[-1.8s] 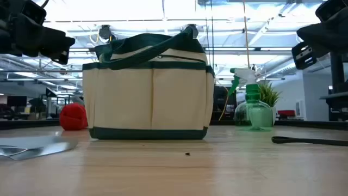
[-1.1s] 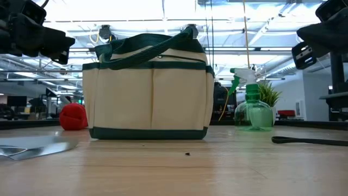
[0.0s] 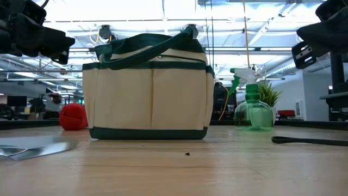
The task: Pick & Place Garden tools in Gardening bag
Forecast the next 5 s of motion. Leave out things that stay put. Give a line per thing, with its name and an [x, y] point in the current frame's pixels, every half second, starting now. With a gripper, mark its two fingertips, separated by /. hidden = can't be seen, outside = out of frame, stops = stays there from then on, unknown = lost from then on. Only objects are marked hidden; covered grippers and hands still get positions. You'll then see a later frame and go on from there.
robot's left gripper: [74, 41]/[64, 35] [74, 41]/[64, 35] [80, 27]/[72, 21] outside [96, 32]/[98, 23] [86, 65]/[94, 61] [85, 68]/[93, 65] [77, 81]/[95, 76] [72, 88]/[97, 84] [64, 93]/[88, 92] [62, 103]/[86, 105]
robot's right gripper: [296, 35]/[296, 35] [280, 40]/[280, 40] stops

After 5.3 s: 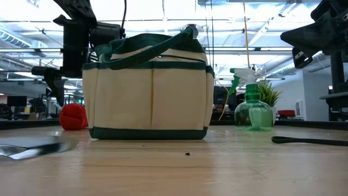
robot's left gripper: [61, 106]/[85, 109] [61, 107]/[85, 110] [55, 122]/[80, 124] [58, 133]/[77, 133] [68, 131]/[75, 131] [111, 78]/[114, 75] [129, 9]/[129, 3] outside outside outside outside

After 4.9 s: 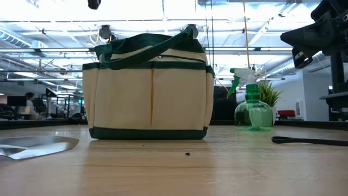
red and black gardening gloves: hidden hidden hidden [160, 2] [162, 19] [165, 29] [165, 36] [164, 38] [163, 39] hidden hidden
robot's left gripper: outside outside outside [167, 8]/[167, 1] [164, 39]/[165, 34] [168, 55]/[170, 51] [160, 64]/[161, 60] [160, 64]/[161, 60] [161, 66]/[161, 59] [155, 63]/[152, 56] [142, 31]/[140, 15]

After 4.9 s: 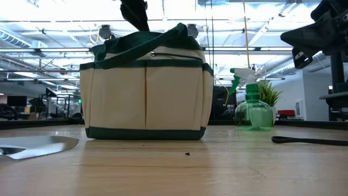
robot's left gripper: [148, 34]/[145, 21] [115, 27]/[117, 11] [104, 11]/outside [90, 19]/outside [86, 37]/[89, 14] [85, 60]/[86, 38] [86, 66]/[85, 46] [84, 52]/[79, 31] [80, 51]/[73, 29] [75, 56]/[68, 35] [74, 59]/[68, 39]
robot's right gripper: [280, 39]/[280, 39] [280, 38]/[280, 38] [280, 37]/[280, 37] [279, 17]/[279, 17] [280, 12]/[280, 12] [281, 3]/[281, 3] [267, 7]/[267, 7] [254, 12]/[253, 14] [241, 30]/[243, 38] [238, 41]/[240, 49] [249, 59]/[252, 64]

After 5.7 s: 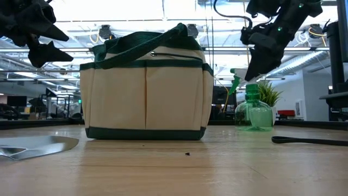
green spray bottle: [252, 105] [249, 103] [245, 101] [222, 67] [198, 19] hidden hidden hidden hidden hidden hidden
robot's left gripper: [74, 59]/[68, 40] [74, 60]/[68, 40] [74, 59]/[69, 37] [85, 20]/outside [97, 1]/outside outside outside outside outside outside outside
robot's right gripper: [246, 79]/[250, 81] [246, 79]/[248, 81] [241, 76]/[242, 77] [230, 52]/[231, 53] outside outside outside outside outside outside outside

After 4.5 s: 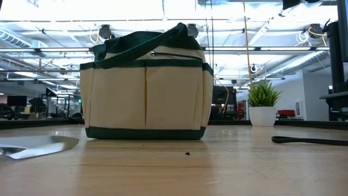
green spray bottle: hidden hidden hidden hidden hidden hidden hidden hidden [159, 1] [142, 4] [136, 1]
robot's left gripper: outside outside outside outside outside outside outside outside outside [169, 13]/[175, 4] outside

